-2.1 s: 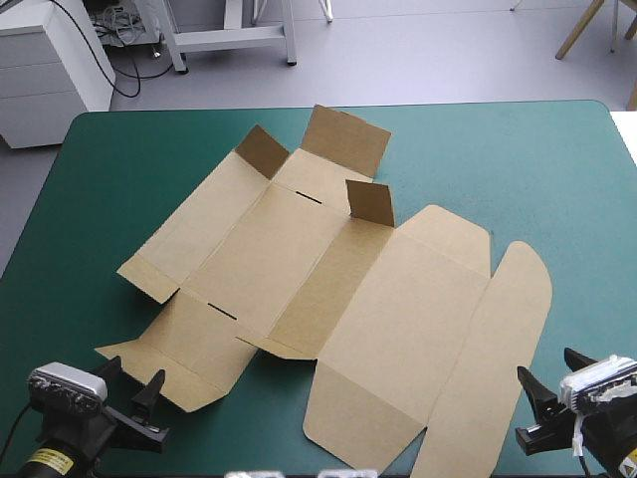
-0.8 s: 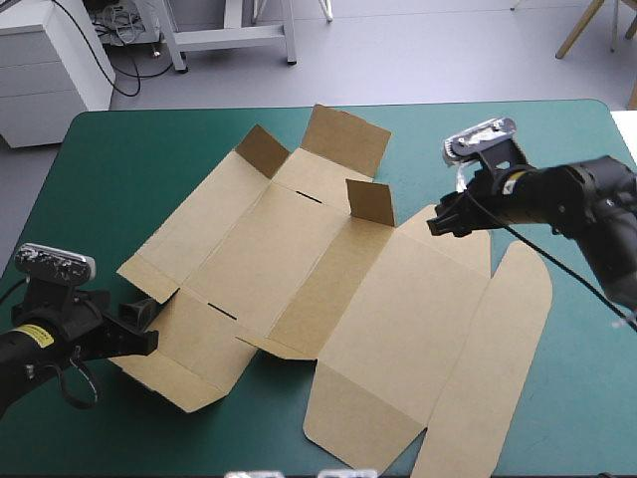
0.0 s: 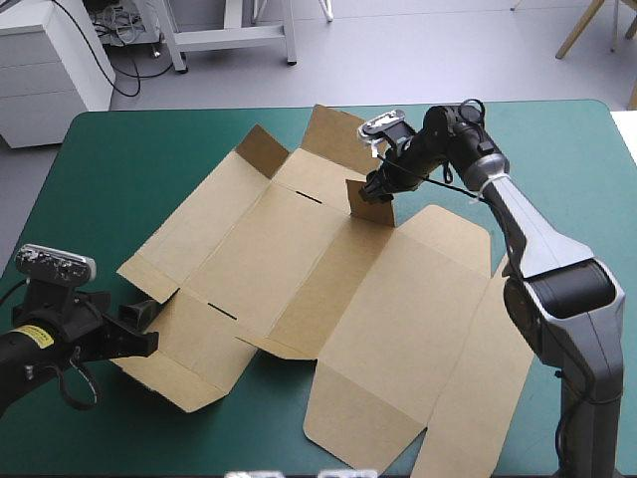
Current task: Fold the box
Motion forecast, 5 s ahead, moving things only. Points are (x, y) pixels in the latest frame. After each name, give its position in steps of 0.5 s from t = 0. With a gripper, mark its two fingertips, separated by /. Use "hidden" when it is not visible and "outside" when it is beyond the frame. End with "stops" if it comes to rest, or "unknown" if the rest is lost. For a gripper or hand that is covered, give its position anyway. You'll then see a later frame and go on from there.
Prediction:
brown cardboard box: (346, 299) (347, 298) (331, 300) (315, 302) (305, 305) stops
left gripper: (158, 303)/(163, 325) (158, 304)/(163, 326) (147, 305)/(153, 329) (136, 306)/(142, 333) (128, 312)/(134, 340) (126, 328)/(132, 352) (130, 290)/(136, 313) (129, 280)/(132, 302) (121, 303)/(119, 326) (117, 314)/(113, 339) (141, 325)/(121, 343)
right gripper: (367, 202)/(375, 186) (369, 202)/(373, 196) (348, 204)/(350, 198) (326, 205)/(327, 200) (312, 198)/(311, 192) (314, 173)/(311, 166) (394, 134)/(390, 113) (454, 150)/(450, 119) (479, 209)/(476, 175) (482, 226)/(473, 199) (480, 224)/(469, 198)

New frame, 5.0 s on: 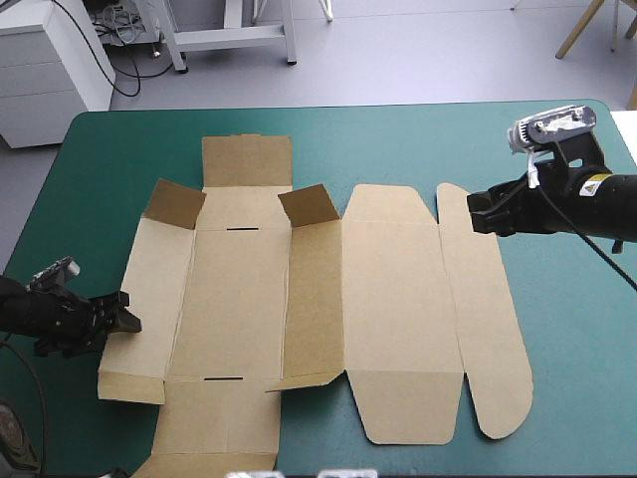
brown cardboard box: (309, 308) (310, 308) (315, 308) (324, 304) (335, 299) (310, 298) (332, 310) (345, 325) (358, 332) stops
left gripper: (141, 325)/(121, 343) (167, 313)/(146, 330) (170, 321)/(158, 328) (169, 309)/(163, 312) (174, 282)/(169, 286) (225, 198)/(221, 194) (284, 164)/(282, 159) (298, 197)/(297, 191) (304, 214)/(303, 207) stops
right gripper: (480, 224)/(469, 198) (480, 224)/(469, 198) (480, 224)/(469, 198) (480, 225)/(470, 200) (482, 227)/(471, 202) (483, 226)/(474, 201) (520, 215)/(517, 192) (538, 215)/(538, 192) (525, 158)/(525, 137) (503, 159)/(504, 143) (484, 177)/(486, 165)

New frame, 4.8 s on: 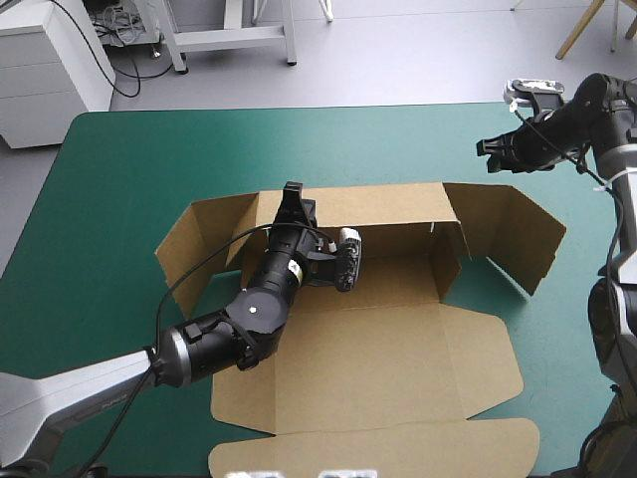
brown cardboard box: (362, 331) (361, 331) (353, 332) (350, 333) (346, 333) (342, 333) (337, 333) (332, 332) (342, 337) (348, 336) (350, 336)
left gripper: (308, 217)/(308, 210) (308, 217)/(308, 210) (308, 217)/(308, 210) (308, 217)/(308, 210) (306, 216)/(306, 209) (303, 215)/(303, 208) (301, 213)/(301, 206) (302, 212)/(302, 204) (325, 223)/(325, 209) (321, 216)/(310, 188) (241, 149)/(206, 121)
right gripper: (490, 168)/(492, 155) (477, 188)/(480, 178) (475, 206)/(474, 197) (466, 246)/(466, 237) (453, 260)/(451, 249) (439, 264)/(435, 251) (426, 269)/(419, 254) (432, 258)/(425, 245) (427, 252)/(421, 243) stops

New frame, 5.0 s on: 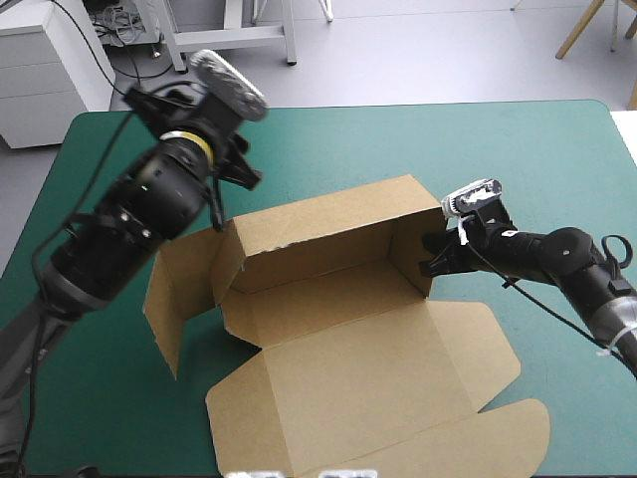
brown cardboard box: (349, 337) (352, 333) (355, 329) (360, 328) (367, 323) (371, 319) (371, 319) (371, 319) (371, 319) (371, 319) (382, 309)
left gripper: (245, 145)/(209, 116) (191, 194)/(171, 187) (137, 243)/(134, 258) (115, 263)/(118, 288) stops
right gripper: (429, 248)/(423, 239) (437, 242)/(431, 234) (445, 236)/(439, 230) (450, 227)/(442, 223) (449, 213)/(440, 213) (442, 194)/(428, 195) (439, 191)/(421, 193) (439, 199)/(420, 205) (439, 207)/(419, 215) (439, 211)/(420, 217) (442, 193)/(430, 195)

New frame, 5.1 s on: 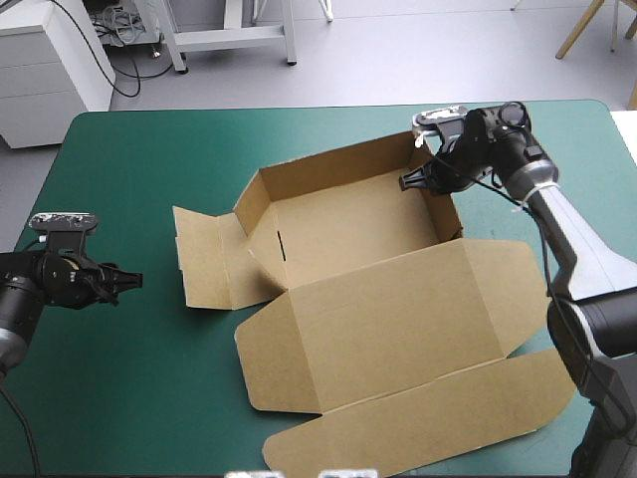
brown cardboard box: (384, 307) (389, 268) (373, 270) (381, 268) (384, 266) (387, 265) (388, 264) (375, 262) (362, 262) (351, 268) (343, 279)
left gripper: (117, 267)/(120, 292) (125, 256)/(129, 281) (184, 241)/(187, 256) (234, 219)/(234, 227) (252, 203)/(252, 210) (270, 187)/(270, 194) (285, 172)/(283, 179) (285, 168)/(275, 174) (281, 163)/(267, 170) (278, 167)/(264, 172) (278, 178)/(264, 182)
right gripper: (443, 189)/(432, 190) (477, 151)/(467, 150) (467, 154)/(456, 153) (463, 152)/(452, 152) (464, 152)/(453, 152) (464, 151)/(453, 151) (464, 151)/(453, 151) (459, 153)/(448, 153) (450, 157)/(440, 157) (440, 167)/(431, 169) (432, 182)/(423, 184)

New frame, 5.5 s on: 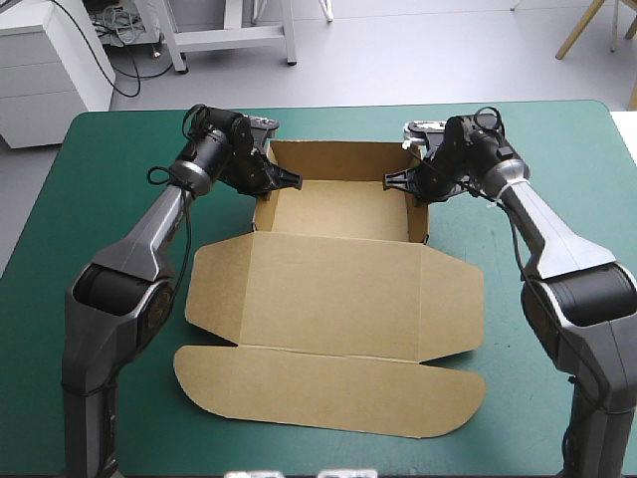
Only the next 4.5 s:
brown cardboard box: (333, 292) (336, 292) (336, 291) (336, 291) (336, 291) (336, 291) (349, 287) (402, 271) (454, 255) (517, 279)
left gripper: (277, 189)/(264, 192) (280, 193)/(259, 195) (272, 172)/(250, 176) (249, 124)/(237, 155) (207, 140)/(187, 165) (175, 229)/(153, 244) (150, 297)/(126, 305) (150, 296)/(126, 306) (150, 296)/(125, 307) (146, 294)/(121, 305)
right gripper: (423, 198)/(414, 201) (422, 196)/(403, 199) (420, 182)/(392, 185) (420, 160)/(401, 156) (422, 164)/(399, 165) (421, 181)/(393, 186) (433, 191)/(404, 197) (486, 178)/(466, 181) (539, 165)/(528, 165) (607, 200)/(604, 198)

